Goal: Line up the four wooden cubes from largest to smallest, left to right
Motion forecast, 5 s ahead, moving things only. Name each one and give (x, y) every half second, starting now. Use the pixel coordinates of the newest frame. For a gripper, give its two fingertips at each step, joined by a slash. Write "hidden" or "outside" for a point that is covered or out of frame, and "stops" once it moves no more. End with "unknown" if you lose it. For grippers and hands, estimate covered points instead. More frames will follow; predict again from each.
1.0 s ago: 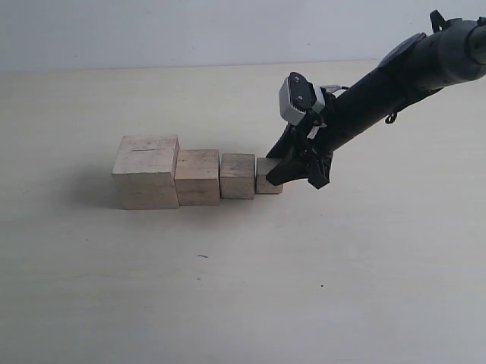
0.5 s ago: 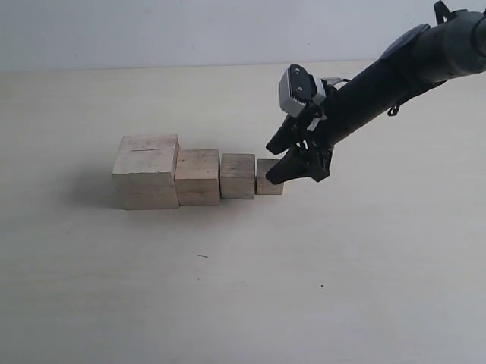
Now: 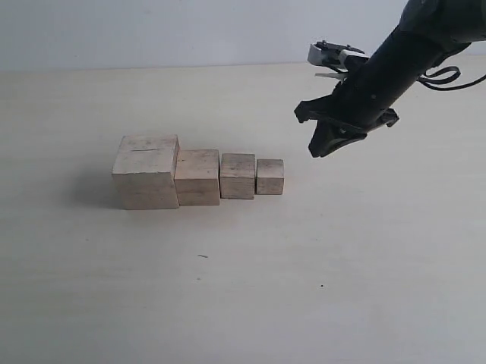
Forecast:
robot's right gripper: (310, 152)/(317, 152) (308, 164)/(308, 164) (292, 177)/(293, 177) (285, 175)/(286, 175) (281, 175)/(281, 175) (291, 170)/(291, 170) (298, 166)/(298, 166) (289, 179)/(289, 179) (282, 177)/(282, 177) (282, 177)/(282, 177) (298, 148)/(298, 148)

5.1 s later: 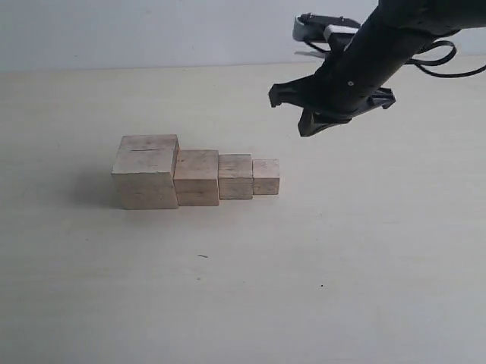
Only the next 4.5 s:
robot's right gripper: (302, 131)/(302, 131) (386, 4)/(387, 5) outside outside outside outside outside outside stops

